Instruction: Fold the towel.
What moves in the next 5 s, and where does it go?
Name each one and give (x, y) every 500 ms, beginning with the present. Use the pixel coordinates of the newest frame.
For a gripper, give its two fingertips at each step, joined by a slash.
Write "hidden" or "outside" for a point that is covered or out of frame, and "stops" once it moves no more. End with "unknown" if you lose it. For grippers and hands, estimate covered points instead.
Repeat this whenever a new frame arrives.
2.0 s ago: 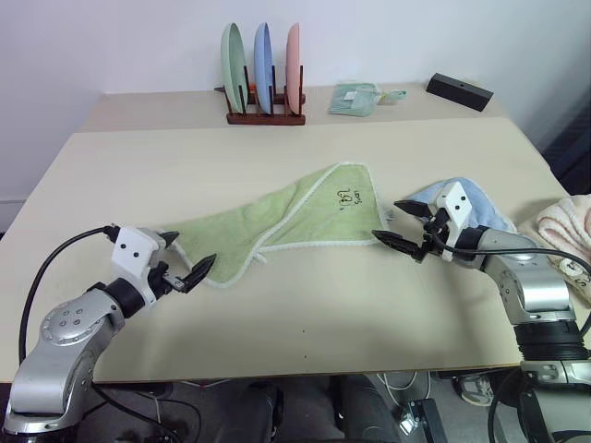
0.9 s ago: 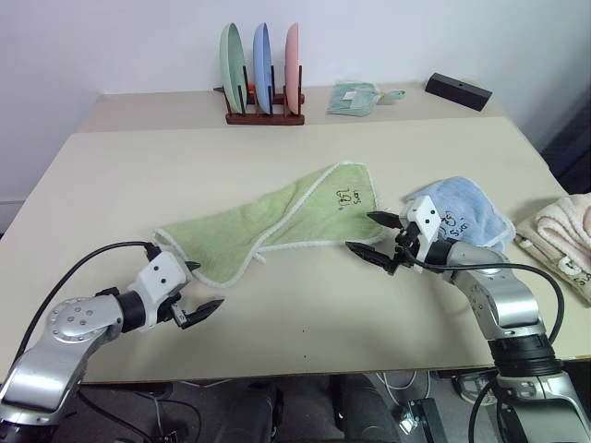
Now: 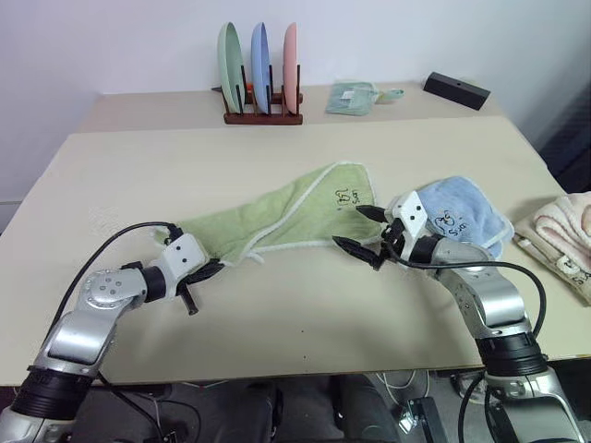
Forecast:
green towel: (282, 218) (267, 229) (252, 243) (244, 250) (260, 238) (237, 150) (239, 160) (263, 237) (268, 248) (266, 245) (268, 243)
left gripper: (220, 259)/(224, 265) (198, 280)/(203, 286) (175, 302)/(180, 308) (165, 314)/(170, 319) (169, 280)/(174, 285) (112, 123)/(118, 127) (109, 151)/(116, 155) (139, 260)/(145, 265) (146, 248)/(152, 253) (148, 241)/(159, 248) (113, 219)/(143, 227)
right gripper: (356, 208)/(332, 237) (338, 193)/(327, 222) (313, 176)/(316, 200) (304, 176)/(310, 186) (329, 174)/(332, 179) (365, 85)/(366, 92) (376, 112)/(377, 120) (379, 223)/(380, 230) (368, 222)/(369, 228) (359, 206)/(358, 217) (376, 184)/(370, 208)

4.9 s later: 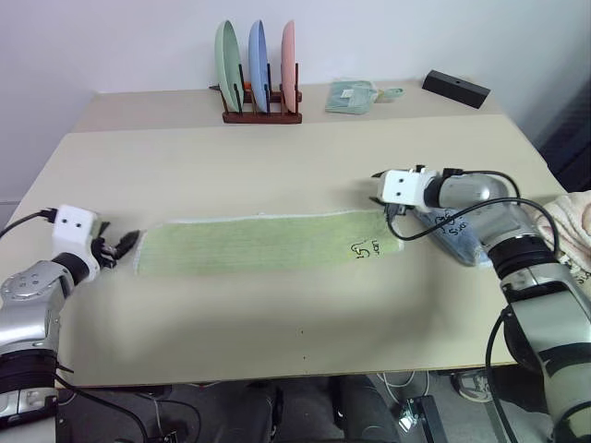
green towel: (268, 243) (268, 243) (268, 243) (275, 242) (311, 239) (290, 243) (284, 244) stops
left gripper: (110, 222)/(139, 231) (127, 203)/(157, 213) (269, 236)/(285, 264) (280, 248)/(296, 278) (275, 246)/(291, 272) (272, 245)/(291, 269) (269, 243)/(288, 267) (240, 237)/(262, 256) (225, 244)/(251, 260) (210, 258)/(243, 271) (196, 279)/(220, 269)
right gripper: (371, 176)/(368, 197) (395, 213)/(376, 248) (366, 256)/(367, 262) (380, 225)/(382, 231) (423, 218)/(425, 224) (339, 238)/(337, 242) (317, 235)/(303, 255) (326, 215)/(321, 223) (322, 214)/(314, 228) (324, 198)/(307, 226) (313, 188)/(299, 231)

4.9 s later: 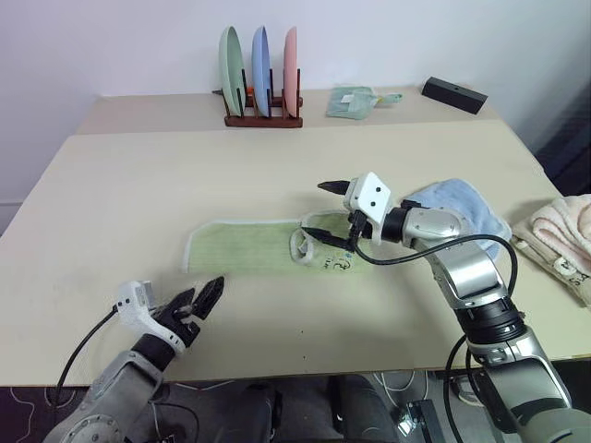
green towel: (284, 244) (284, 244) (252, 240) (245, 238) (261, 240) (261, 240) (259, 243) (256, 244) (258, 243) (259, 241) (117, 236)
left gripper: (195, 288)/(223, 276) (199, 243)/(204, 240) (175, 217)/(175, 211) (212, 219)/(213, 216) (286, 240)/(299, 251) (243, 217)/(254, 225) (230, 224)/(235, 226) (210, 227)/(223, 229) (216, 244)/(234, 238) (232, 246)/(240, 242) (104, 249)/(100, 246)
right gripper: (317, 186)/(301, 228) (300, 196)/(289, 241) (306, 208)/(295, 254) (314, 218)/(302, 263) (320, 222)/(308, 265) (312, 216)/(306, 237) (285, 231)/(283, 236) (287, 222)/(277, 246) (290, 217)/(277, 259) (296, 227)/(284, 272) (297, 228)/(286, 274)

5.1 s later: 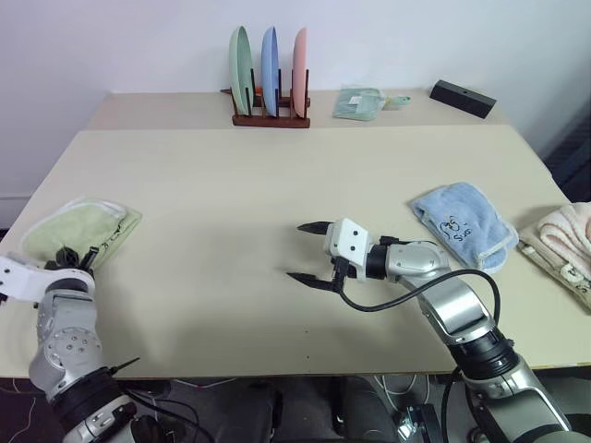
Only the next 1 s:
green towel: (81, 234) (76, 245) (70, 247)
left gripper: (71, 250)/(65, 247) (42, 256)/(31, 246) (159, 213)/(189, 226)
right gripper: (296, 228)/(286, 273) (298, 229)/(288, 274) (341, 207)/(322, 242)

